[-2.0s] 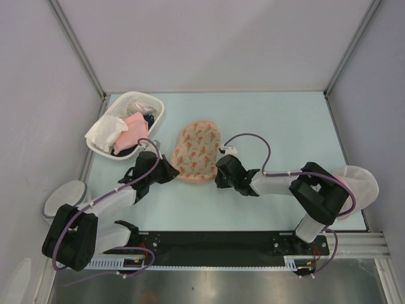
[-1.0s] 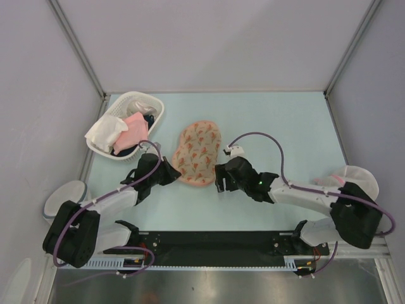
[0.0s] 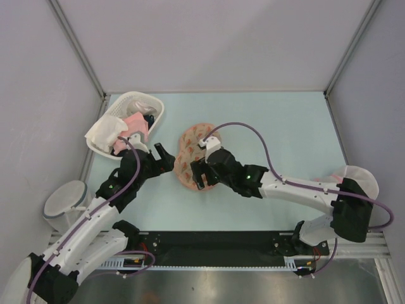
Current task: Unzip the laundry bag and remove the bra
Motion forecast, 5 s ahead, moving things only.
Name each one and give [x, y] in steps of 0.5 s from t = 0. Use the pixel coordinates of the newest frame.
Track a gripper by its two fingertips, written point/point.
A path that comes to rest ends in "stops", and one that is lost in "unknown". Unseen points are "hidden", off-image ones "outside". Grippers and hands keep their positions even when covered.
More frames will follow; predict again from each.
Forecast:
pink floral laundry bag: [199, 157] [199, 157] [199, 157] [199, 157] [199, 157] [198, 158] [197, 159] [201, 159] [210, 159] [220, 163] [221, 163]
robot's left gripper: [154, 163]/[173, 157] [124, 153]/[147, 147] [118, 158]/[142, 152] [116, 158]/[140, 151] [116, 158]/[140, 151] [116, 158]/[140, 151] [116, 159]/[140, 151] [117, 159]/[141, 152] [123, 159]/[147, 154] [133, 159]/[156, 157] [174, 160]/[196, 163]
robot's right gripper: [194, 177]/[211, 167] [174, 182]/[186, 173] [177, 174]/[186, 169] [176, 175]/[184, 170] [175, 176]/[182, 172] [179, 174]/[179, 174] [185, 165]/[185, 165] [223, 162]/[223, 162] [251, 165]/[251, 165] [259, 165]/[282, 170] [249, 167]/[270, 170]

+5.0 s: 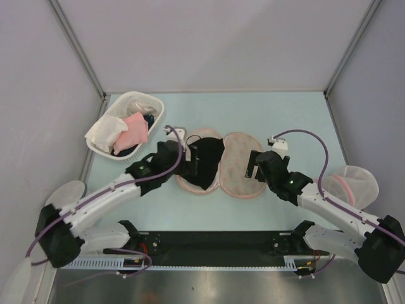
black bra: [201, 162] [201, 162] [202, 160] [199, 160] [189, 148] [134, 126] [114, 97] [118, 105] [122, 120] [122, 122] [121, 118]
robot's left gripper: [175, 160]/[196, 163] [201, 155]/[220, 162] [208, 161]/[216, 165] [211, 157]/[211, 157] [198, 134]/[198, 134] [146, 108]/[146, 108] [114, 90]/[114, 90] [116, 98]/[116, 98] [103, 95]/[124, 105] [109, 96]/[133, 102] [141, 119]/[165, 120]
robot's right gripper: [249, 167]/[270, 170] [255, 165]/[275, 169] [256, 166]/[276, 171] [255, 167]/[276, 171] [255, 167]/[275, 172] [254, 168]/[274, 173] [250, 168]/[270, 172] [251, 170]/[271, 173] [252, 170]/[271, 174] [252, 171]/[271, 174] [258, 173]/[278, 178]

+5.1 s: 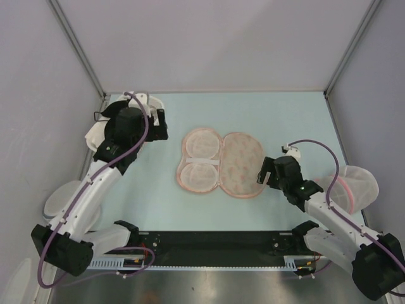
pink floral laundry bag: [221, 163] [221, 163] [221, 163] [225, 162] [231, 161] [226, 161] [216, 161] [213, 163] stops
robot's left gripper: [142, 126]/[166, 125] [134, 138]/[158, 137] [133, 144]/[157, 144] [133, 144]/[157, 145] [134, 146]/[158, 146] stops
robot's right gripper: [259, 175]/[278, 179] [260, 182]/[274, 185] [263, 181]/[267, 182] [273, 174]/[273, 174] [279, 160]/[279, 160] [243, 158]/[243, 158] [214, 167]/[214, 167] [196, 176]/[196, 176] [183, 179]/[202, 172] [224, 163]/[244, 162] [270, 150]/[292, 155]

